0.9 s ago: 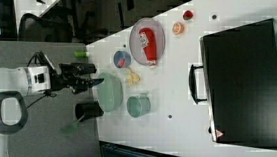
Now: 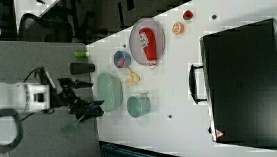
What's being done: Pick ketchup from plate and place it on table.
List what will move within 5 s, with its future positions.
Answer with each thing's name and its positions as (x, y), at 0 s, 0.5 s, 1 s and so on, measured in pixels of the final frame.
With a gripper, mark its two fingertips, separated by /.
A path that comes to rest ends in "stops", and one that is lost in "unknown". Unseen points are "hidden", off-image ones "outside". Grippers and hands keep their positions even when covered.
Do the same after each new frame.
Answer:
red ketchup bottle: (148, 46) (148, 46) (148, 46) (148, 45) (148, 45) (147, 44) (146, 42) (142, 42) (128, 47) (117, 56) (127, 69)
black robot gripper: (93, 85)/(104, 102) (115, 78)/(122, 86) (133, 71)/(138, 72) (141, 62)/(145, 63) (148, 53)/(153, 53) (153, 45)/(159, 45) (151, 42)/(157, 43) (146, 43)/(151, 43) (133, 49)/(138, 51) (122, 59)/(128, 60) (131, 71)/(137, 73)

